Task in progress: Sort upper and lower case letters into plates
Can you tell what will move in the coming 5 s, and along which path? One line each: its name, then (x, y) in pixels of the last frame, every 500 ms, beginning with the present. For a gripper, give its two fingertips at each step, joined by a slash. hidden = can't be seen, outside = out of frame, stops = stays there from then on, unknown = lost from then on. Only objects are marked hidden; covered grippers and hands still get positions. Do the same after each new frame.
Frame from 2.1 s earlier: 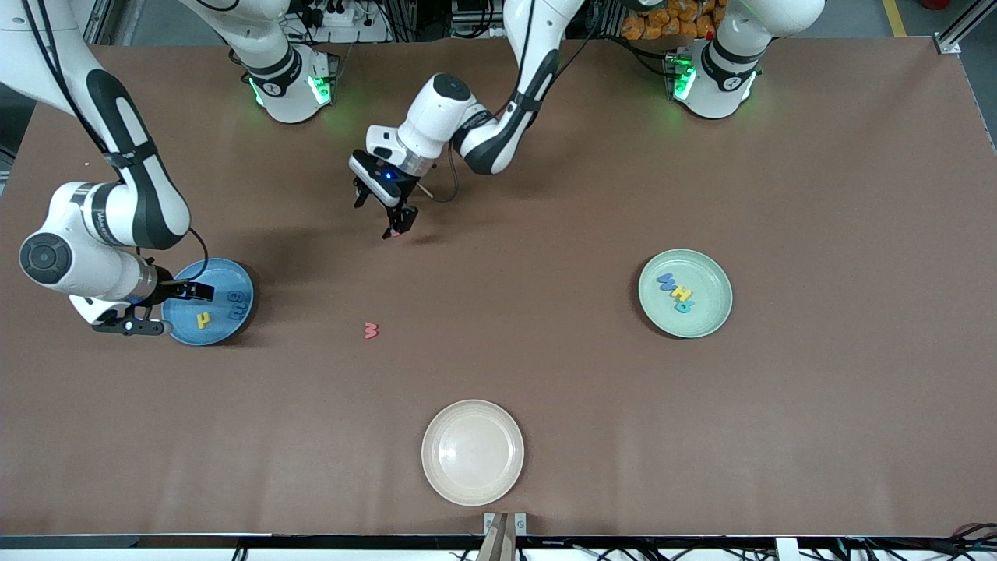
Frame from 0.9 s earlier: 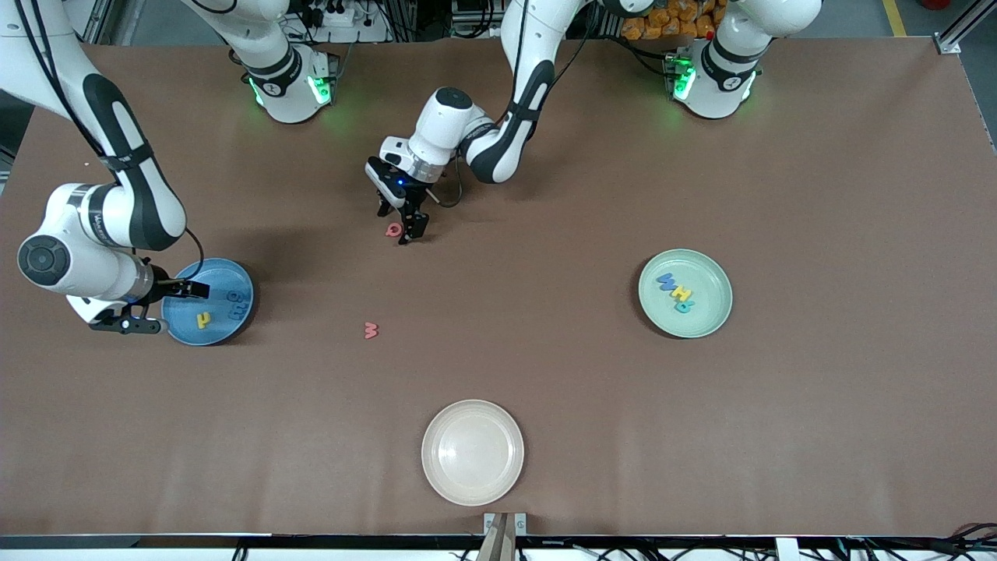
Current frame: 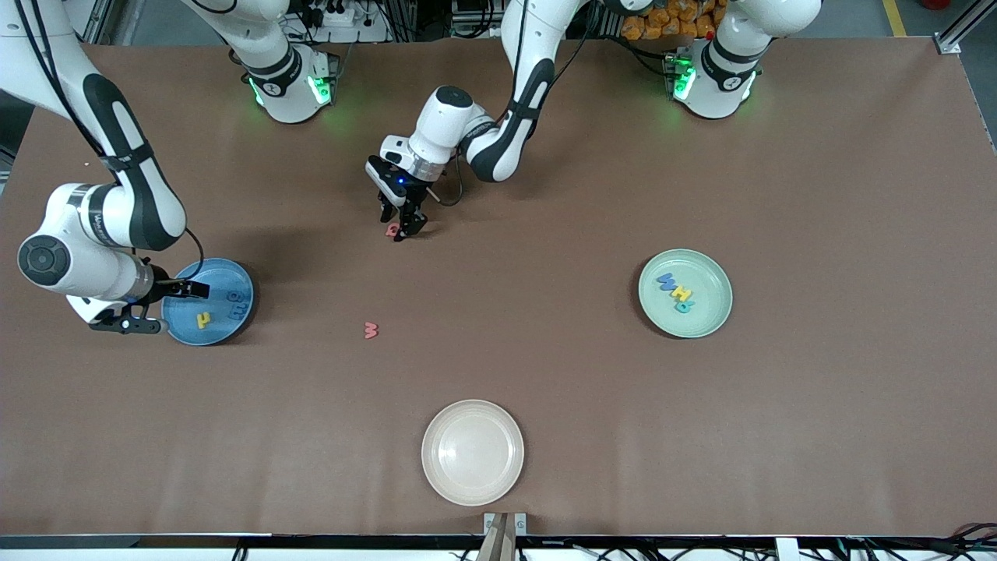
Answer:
red letter Q: (394, 229) (394, 229) (398, 233) (401, 236) hidden hidden hidden hidden (676, 282) (675, 275) (675, 271)
robot's left gripper: (383, 222)/(396, 239) (383, 223)/(395, 239) (385, 227)/(393, 237) (392, 231)/(401, 241) (426, 252)/(436, 261) (502, 265)/(514, 275) (618, 280)/(632, 292) (706, 284)/(719, 295) (681, 283)/(697, 296) (710, 290)/(747, 316) (750, 298)/(798, 321)
robot's right gripper: (164, 292)/(205, 294) (164, 294)/(205, 296) (162, 296)/(204, 299) (156, 298)/(200, 300) (187, 310)/(230, 309) (254, 330)/(297, 326) (313, 336)/(355, 334) (348, 335)/(388, 335) (350, 332)/(390, 332) (359, 332)/(382, 332) (355, 337)/(369, 337)

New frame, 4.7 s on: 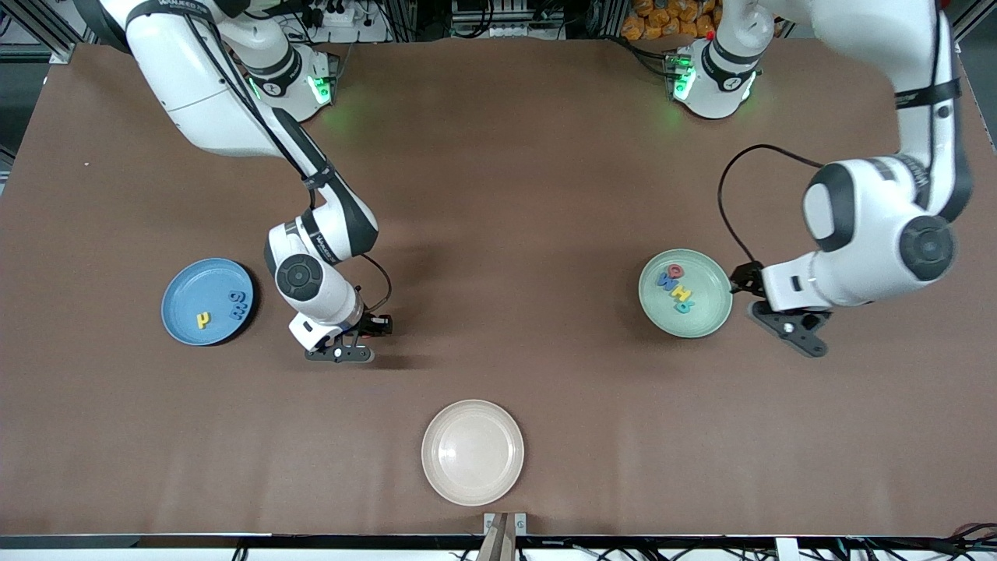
robot's left gripper: (733, 291)/(774, 319) (753, 303)/(806, 314) (772, 246)/(837, 244) (788, 244)/(852, 244) (831, 241)/(896, 241) (837, 240)/(902, 241) (833, 236)/(896, 236) (838, 221)/(900, 221) (855, 255)/(919, 254) stops
robot's right gripper: (363, 333)/(377, 333) (335, 346)/(349, 347) (254, 339)/(270, 339) (178, 312)/(195, 312) (159, 307)/(197, 306) (123, 310)/(174, 311) (172, 278)/(221, 279) (120, 255)/(180, 257) (63, 222)/(133, 223) (55, 214)/(127, 215) (69, 209)/(138, 209)

